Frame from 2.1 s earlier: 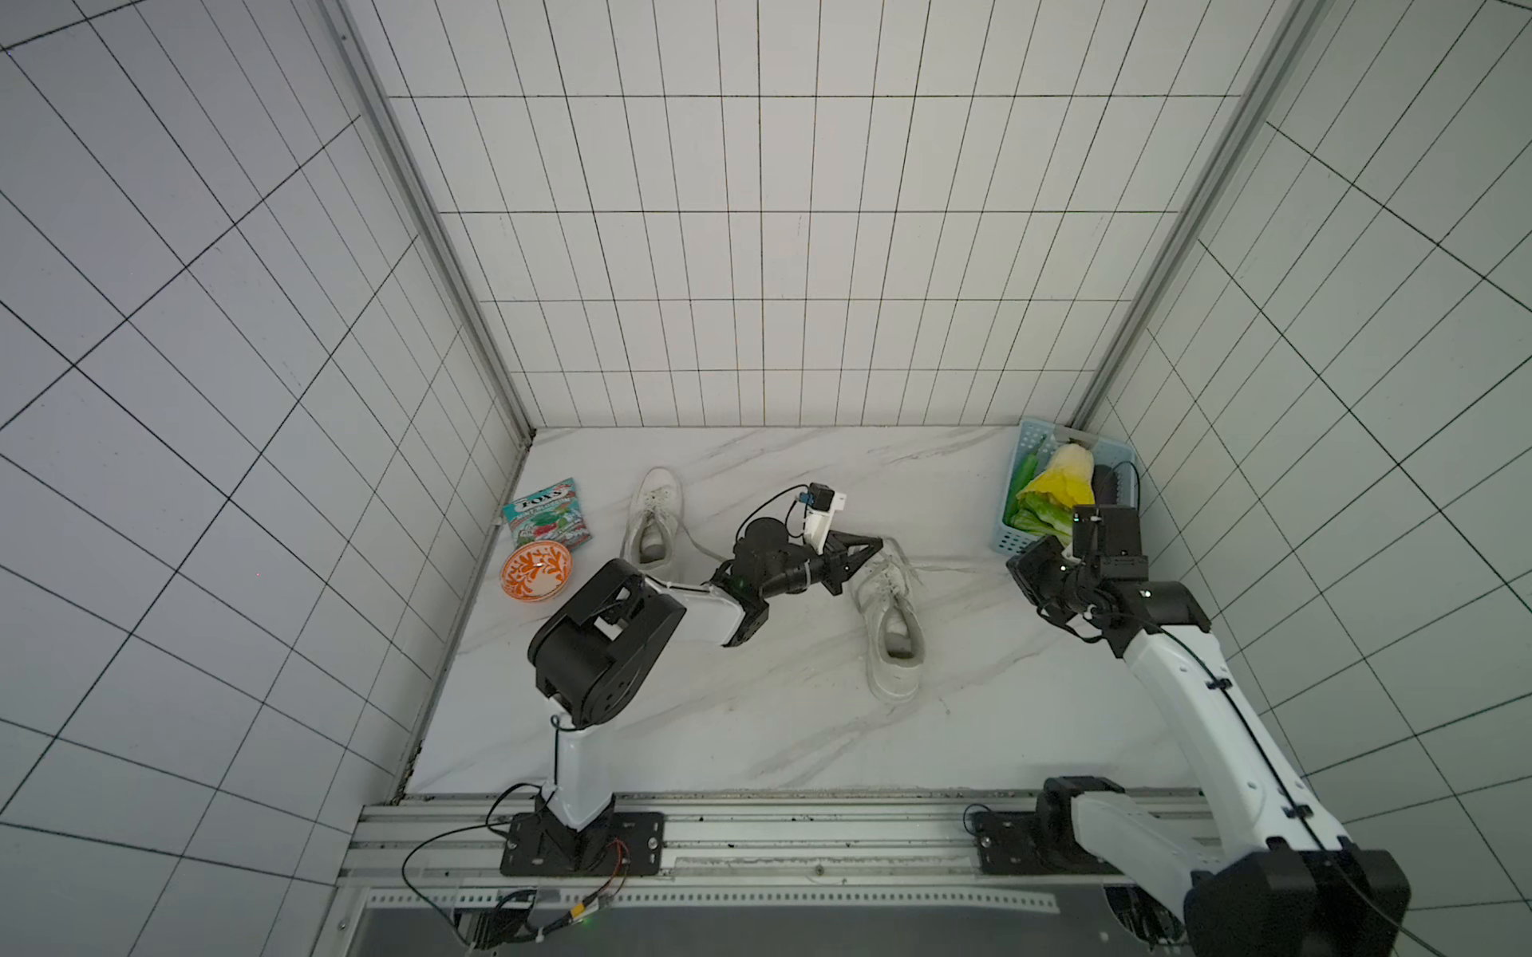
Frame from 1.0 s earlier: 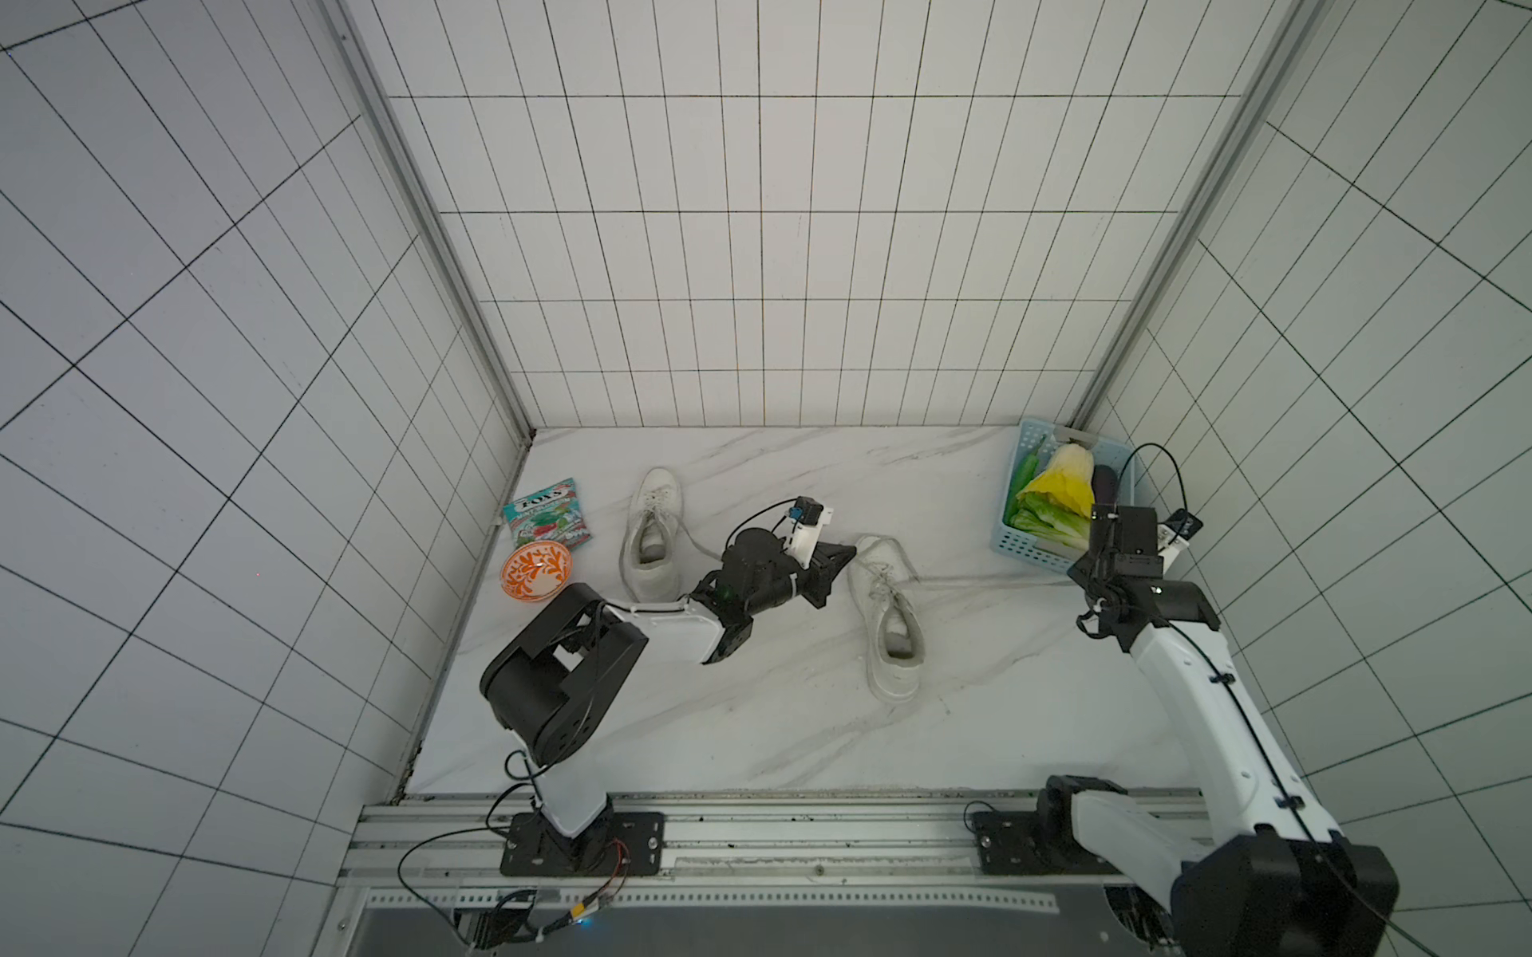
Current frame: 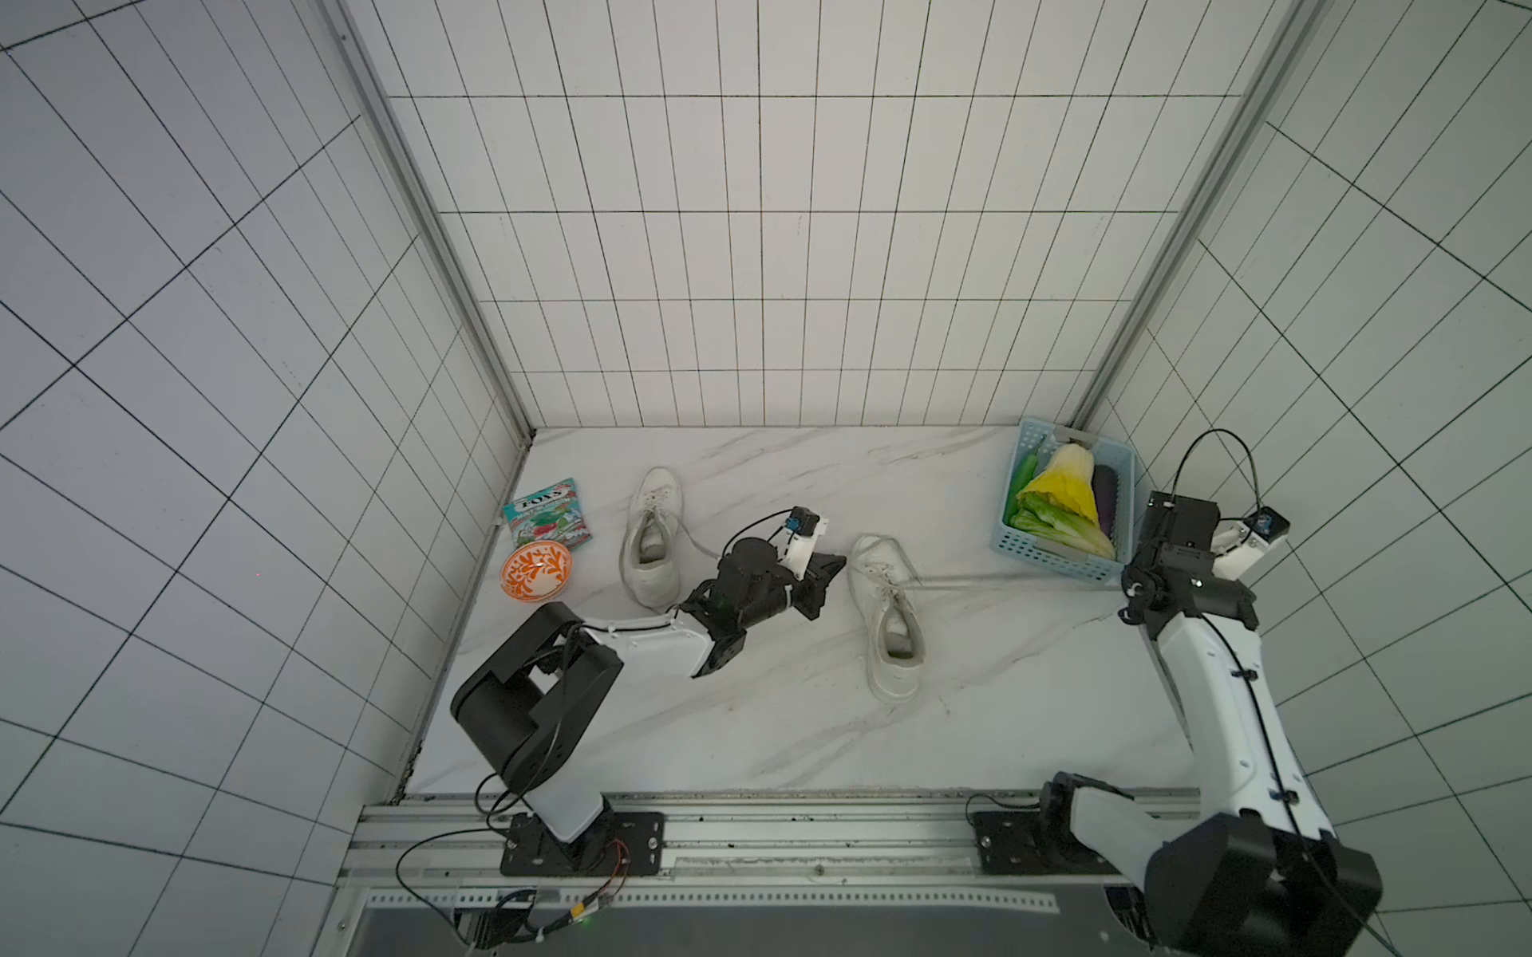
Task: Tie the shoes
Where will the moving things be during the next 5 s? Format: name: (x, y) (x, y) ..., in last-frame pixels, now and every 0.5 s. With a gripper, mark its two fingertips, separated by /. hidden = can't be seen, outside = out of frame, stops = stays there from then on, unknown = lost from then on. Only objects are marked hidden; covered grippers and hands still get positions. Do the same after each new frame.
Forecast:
robot's left gripper: (840, 559)/(841, 560) (830, 574)/(831, 575) (817, 577)/(837, 596) (824, 564)/(842, 565) (841, 568)/(856, 566) (855, 567)/(864, 565) stops

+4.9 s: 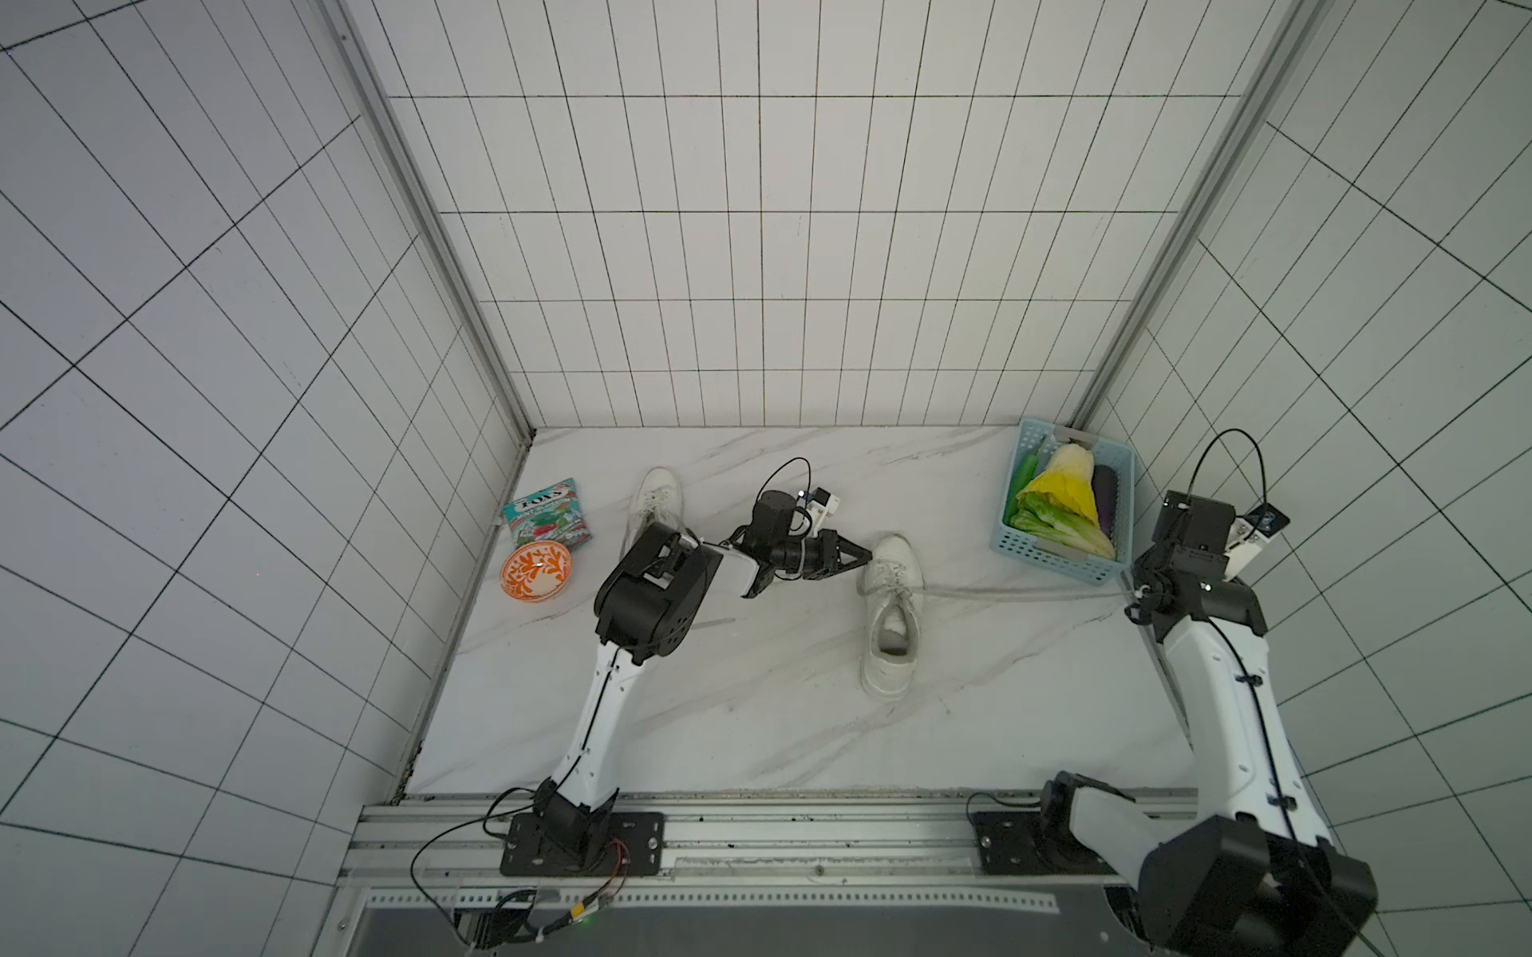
white shoelace: (967, 589) (967, 593) (964, 597) (956, 602) (949, 606) (946, 608) stops
robot's left gripper: (869, 561)/(871, 559) (855, 554)/(856, 553) (830, 561)/(842, 559) (773, 528)/(792, 531) (754, 533)/(774, 535) (762, 544)/(782, 545) (821, 535)/(841, 536) (846, 548)/(860, 547) (854, 548)/(856, 547) (847, 552)/(848, 552) (822, 535)/(823, 535)
robot's right gripper: (1209, 575)/(1211, 576) (1197, 568)/(1199, 569) (1136, 541)/(1175, 568) (938, 546)/(992, 558) (873, 563)/(918, 569) (874, 533)/(922, 530) (888, 533)/(938, 529) (894, 541)/(944, 536) (895, 541)/(945, 537) (903, 533)/(954, 530) (972, 557)/(1024, 581)

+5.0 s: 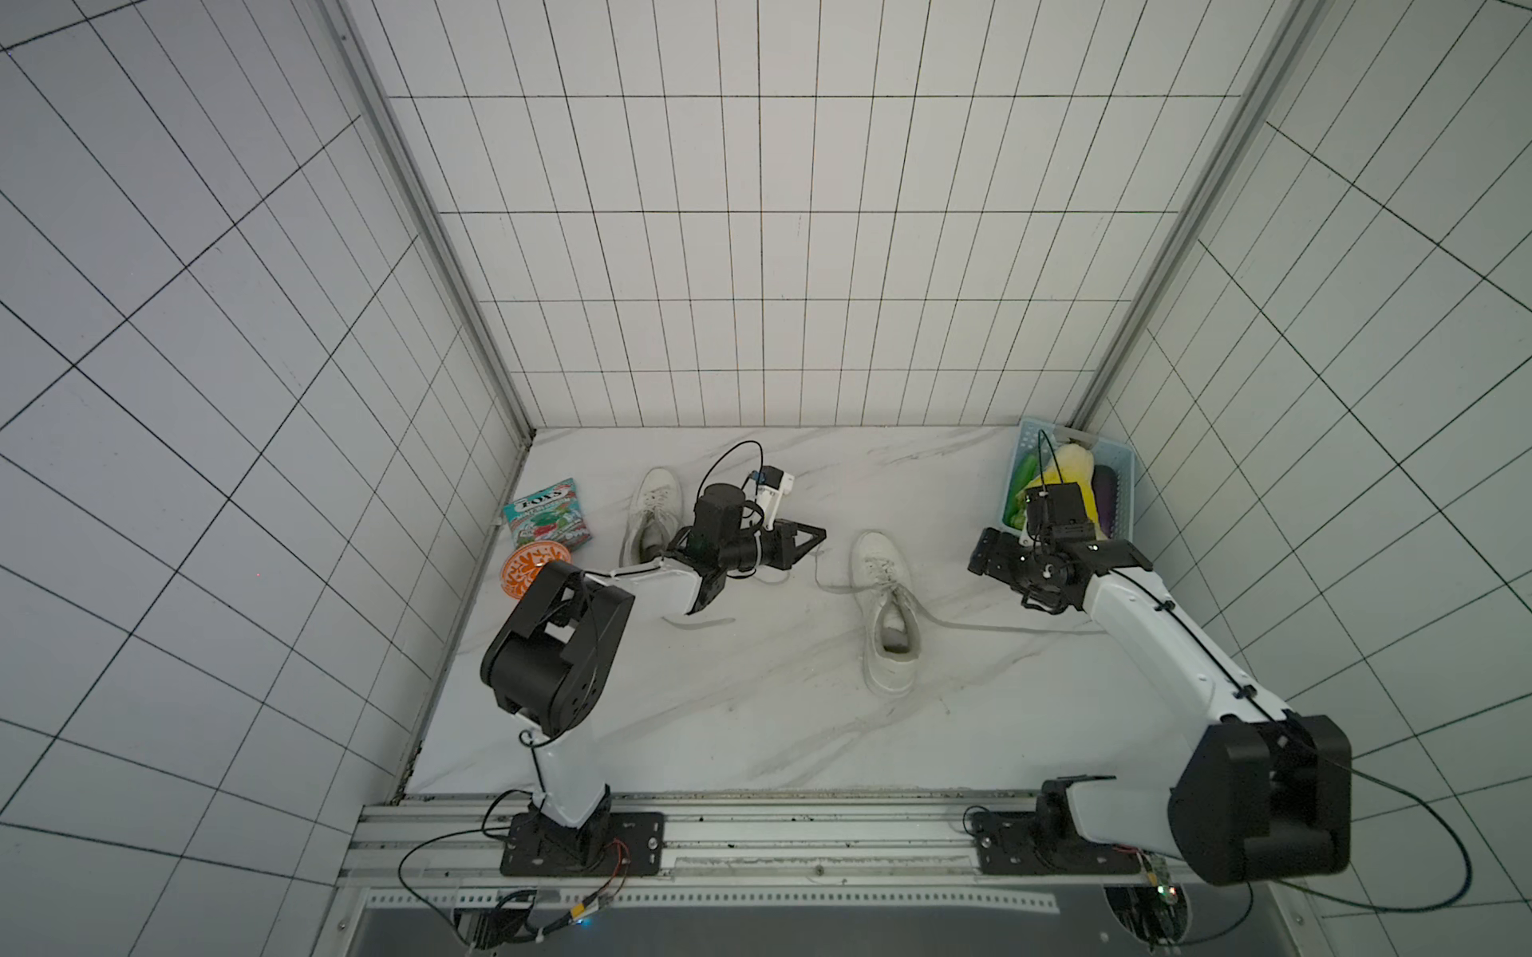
white shoelace: (936, 605) (933, 605) (931, 605) (923, 598) (914, 590) (910, 586) (910, 592) (912, 603) (912, 603) (915, 598) (919, 592)
robot's left gripper: (822, 535)/(823, 535) (816, 550)/(817, 550) (815, 548)/(815, 548) (808, 550)/(809, 551) (776, 546)/(777, 547) (751, 545)/(753, 545) (750, 545)/(751, 545) (769, 548)/(770, 548) (771, 543)/(773, 544) (767, 539)/(768, 539) (743, 530)/(768, 541)
robot's right gripper: (972, 557)/(1024, 581) (977, 615)/(1025, 647) (972, 615)/(1000, 639) (993, 625)/(994, 626) (1052, 602)/(1053, 603) (1063, 606)/(1065, 607) (1050, 598)/(1058, 604) (909, 536)/(954, 531) (798, 572)/(828, 542) (800, 559)/(801, 558) (839, 518)/(841, 517)

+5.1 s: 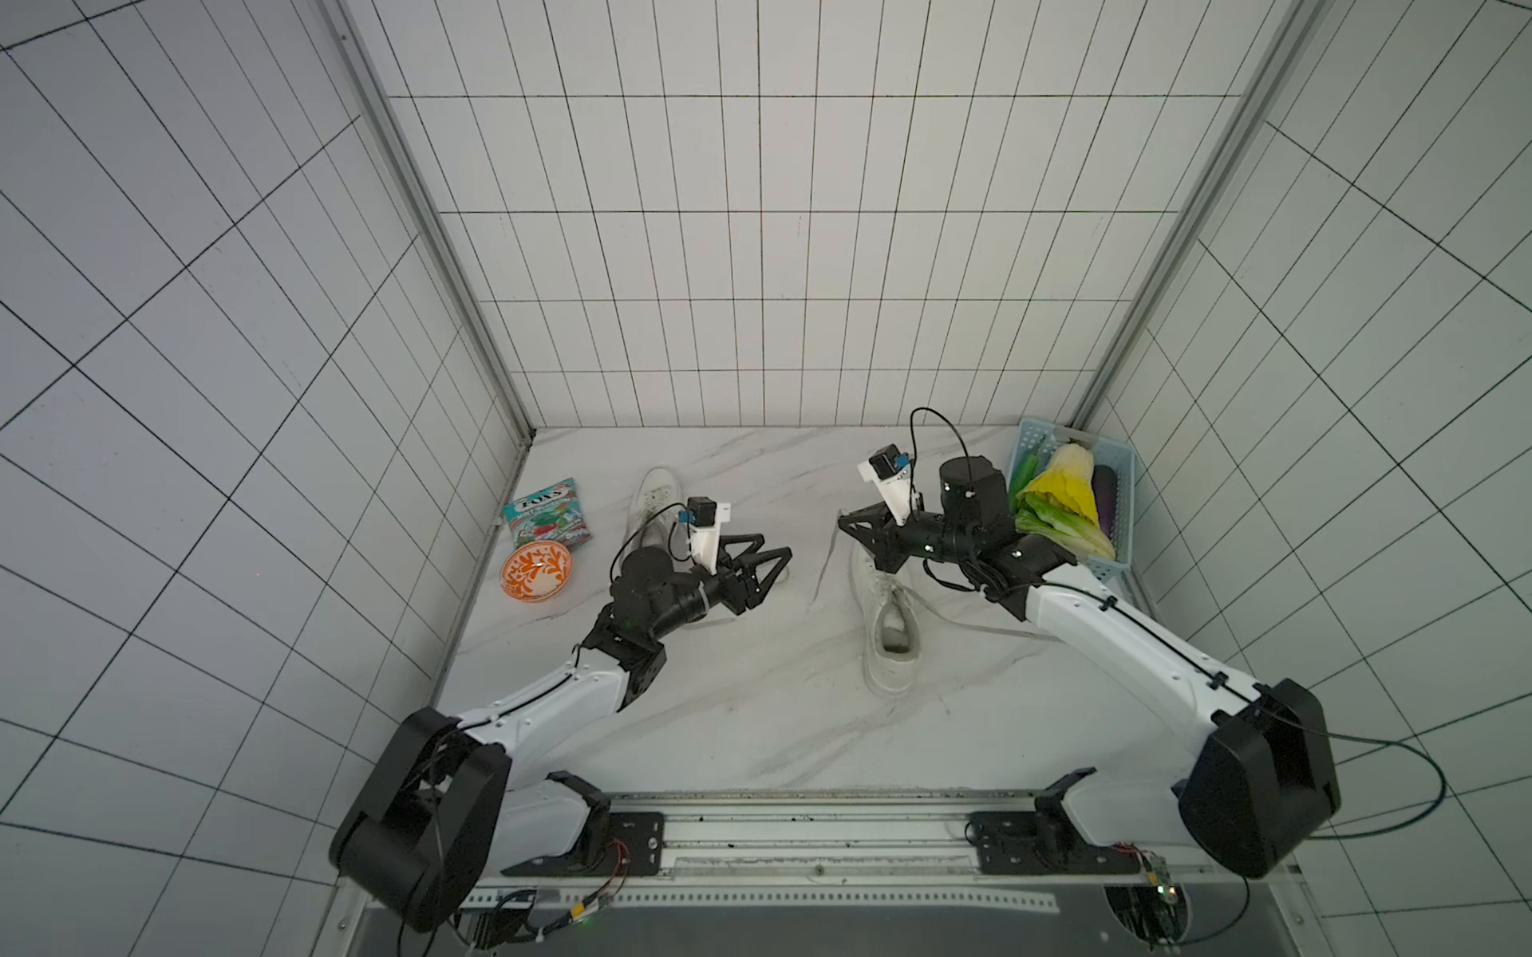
white shoelace: (919, 591) (925, 594) (929, 596) (931, 597) (934, 600) (934, 604) (934, 605) (934, 605) (929, 598) (910, 569) (874, 560)
robot's left gripper: (762, 538)/(786, 552) (824, 543)/(844, 564) (879, 540)/(893, 560) (889, 552)/(890, 553) (890, 566)/(891, 567) (890, 570)/(891, 572) (889, 573)/(890, 574) (890, 574)/(890, 576) (890, 575)/(891, 577) (878, 578)/(879, 580) (872, 585)/(873, 587)
robot's right gripper: (840, 521)/(841, 520) (852, 524)/(853, 523) (867, 524)/(869, 524) (870, 525)/(873, 524) (883, 527)/(902, 521) (957, 529)/(1004, 542) (997, 600)/(1037, 637) (1001, 620)/(1027, 647) (1005, 617)/(1006, 618) (936, 505)/(936, 505) (810, 488)/(821, 490)

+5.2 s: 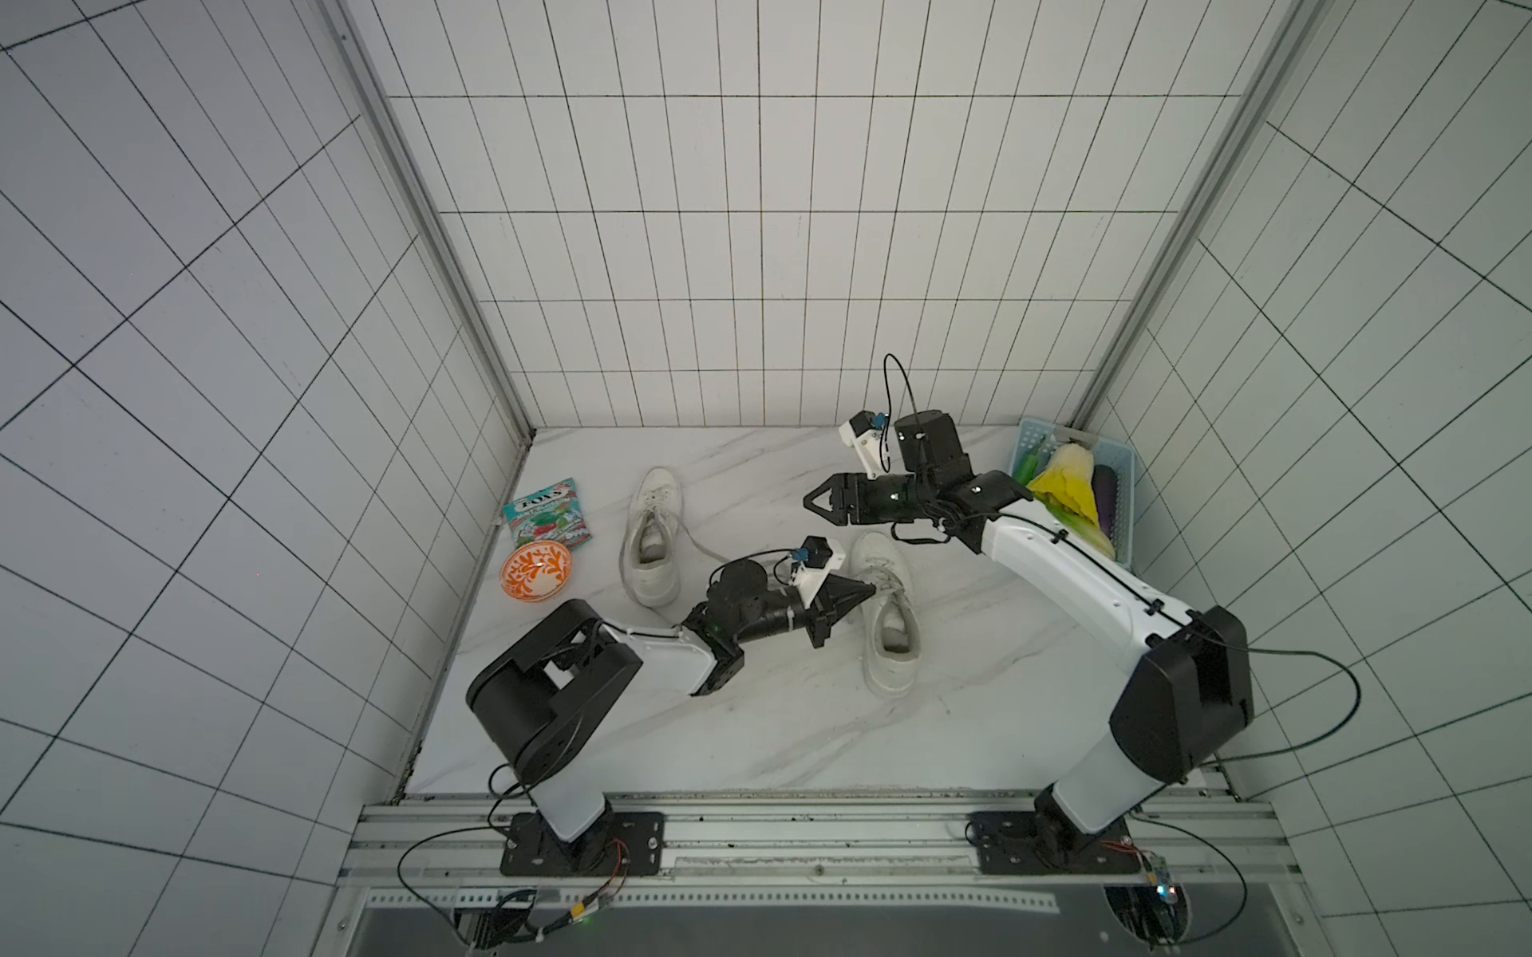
white shoelace: (862, 557) (874, 591) (874, 591) (867, 590) (859, 589) (855, 589) (855, 588) (855, 581) (876, 590) (891, 600) (894, 610)
robot's left gripper: (871, 587)/(872, 588) (860, 573)/(861, 575) (866, 565)/(867, 566) (864, 558)/(872, 567) (759, 508)/(788, 513) (739, 541)/(763, 543) (747, 549)/(748, 550) (767, 523)/(769, 523) (867, 586)/(869, 588) (986, 634)/(988, 636) (1006, 669)/(1007, 671)
robot's right gripper: (807, 500)/(832, 499) (900, 547)/(924, 534) (862, 592)/(878, 571) (859, 571)/(860, 570) (869, 564)/(870, 563) (871, 564)/(872, 563) (873, 563)/(874, 562) (879, 556)/(880, 555) (883, 551)/(885, 550) stops

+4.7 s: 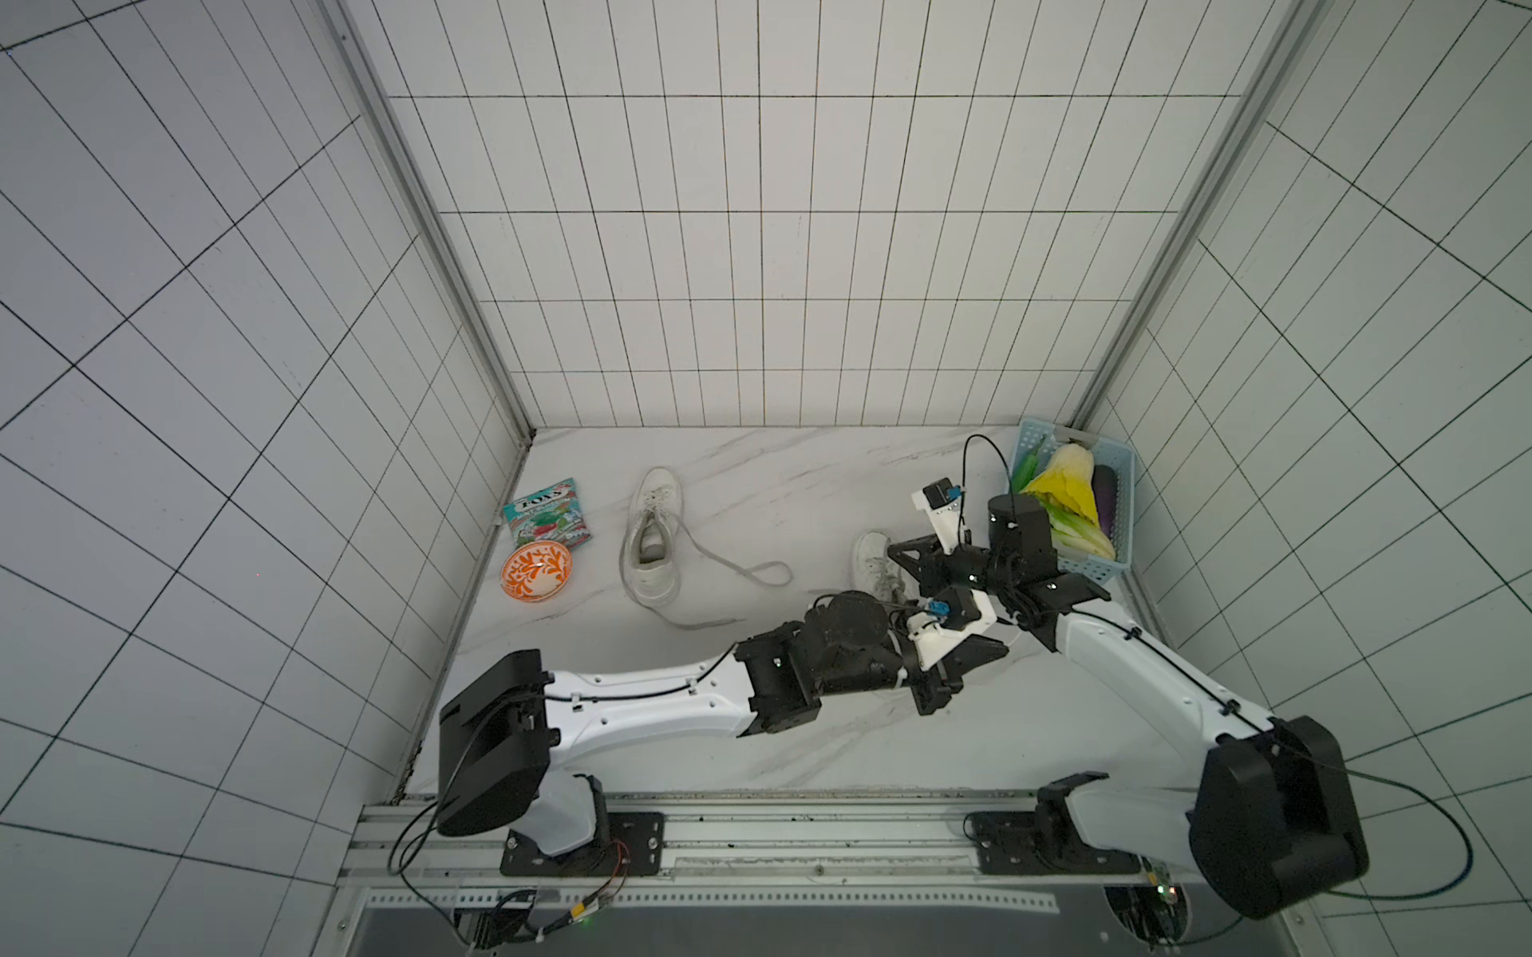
robot's left gripper: (1001, 646)/(1002, 648) (1009, 674)/(1010, 677) (1025, 658)/(1035, 684) (926, 584)/(946, 617) (851, 550)/(865, 564) (883, 562)/(892, 573) (893, 558)/(894, 560) (880, 562)/(881, 563) stops
robot's right gripper: (889, 550)/(890, 550) (889, 551)/(890, 550) (895, 552)/(896, 551) (895, 554)/(895, 553) (892, 561)/(893, 560) (892, 564)/(893, 563) (891, 567)/(898, 562) (913, 598)/(940, 590) (900, 645)/(923, 641) stops

